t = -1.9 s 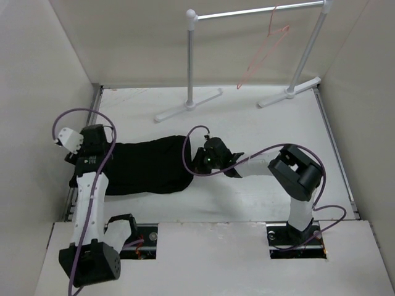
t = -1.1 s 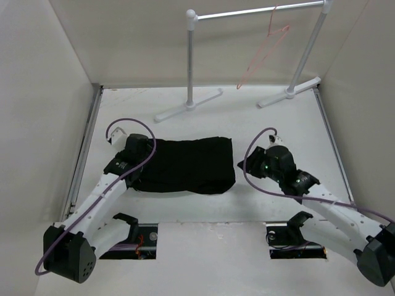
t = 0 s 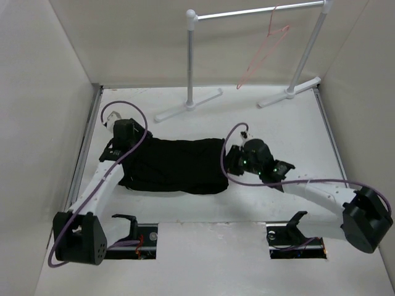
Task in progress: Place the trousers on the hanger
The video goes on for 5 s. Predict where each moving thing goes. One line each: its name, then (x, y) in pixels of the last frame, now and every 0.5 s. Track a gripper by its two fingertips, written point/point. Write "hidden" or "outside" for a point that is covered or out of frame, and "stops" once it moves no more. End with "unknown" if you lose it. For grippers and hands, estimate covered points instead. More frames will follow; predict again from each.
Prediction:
pink wire hanger: (266, 51) (266, 51) (266, 51) (266, 51) (266, 51) (264, 51) (261, 47) (263, 45) (260, 83) (248, 127) (247, 143)
robot's left gripper: (141, 141)/(150, 133) (182, 171)/(190, 167) (176, 176)/(185, 171) (181, 166)/(191, 161) (178, 164)/(187, 159) (177, 163)/(187, 158) (176, 163)/(185, 157) (175, 162)/(185, 156) (186, 128)/(194, 123) (226, 118)/(238, 117) (242, 119)/(249, 119)
robot's right gripper: (215, 166)/(216, 167) (213, 153)/(213, 153) (214, 138)/(223, 145) (248, 67)/(255, 72) (249, 55)/(260, 62) (249, 54)/(253, 56) (251, 51)/(251, 52) (256, 50)/(256, 50) (255, 81)/(255, 81) (242, 132)/(242, 132) (240, 145)/(240, 145)

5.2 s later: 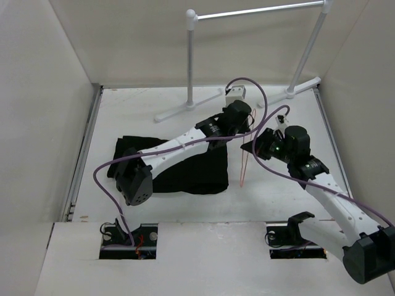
black trousers: (171, 165) (171, 165) (171, 165) (171, 165) (174, 164) (182, 163) (195, 164) (198, 162) (205, 160) (209, 159) (211, 158)
pink wire hanger: (248, 147) (242, 150) (236, 157) (227, 166) (217, 166) (200, 166) (181, 168) (197, 166) (204, 161) (210, 157) (219, 147)
robot's left gripper: (244, 122)/(247, 122) (240, 127)/(241, 127) (226, 137)/(228, 136) (217, 148)/(218, 148) (214, 149)/(215, 149) (188, 148)/(189, 147) (172, 151)/(173, 150) (189, 149)/(190, 148) (199, 141)/(200, 140) (201, 140)/(202, 139) (191, 124)/(207, 115)
robot's right gripper: (241, 146)/(241, 146) (242, 149)/(248, 152) (241, 151)/(241, 151) (225, 155)/(230, 157) (220, 161)/(225, 162) (232, 147)/(232, 147) (245, 157)/(246, 158) (241, 153)/(254, 160) (202, 175)/(211, 173) (197, 170)/(198, 170) (216, 149)/(216, 149)

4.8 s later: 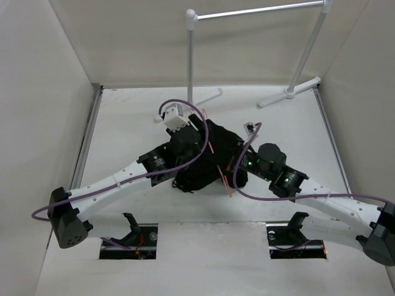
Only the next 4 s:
black trousers: (209, 156) (215, 163) (220, 141) (248, 97) (266, 74) (262, 81) stops
pink wire hanger: (215, 152) (225, 139) (235, 117) (263, 68) (282, 45) (280, 49) (278, 56) stops
robot's left gripper: (196, 130)/(208, 124) (176, 108)/(195, 95) (147, 96)/(165, 81) (155, 131)/(175, 119) (158, 145)/(178, 134) (153, 146)/(171, 134) (153, 147)/(171, 135) (153, 147)/(172, 135) (149, 158)/(170, 147)
robot's right gripper: (208, 155)/(208, 155) (225, 143)/(225, 143) (239, 116)/(239, 116) (263, 66)/(263, 66) (281, 37)/(281, 37) (278, 41)/(278, 41) (274, 47)/(280, 58) (285, 50)/(295, 65) (291, 114)/(303, 129)

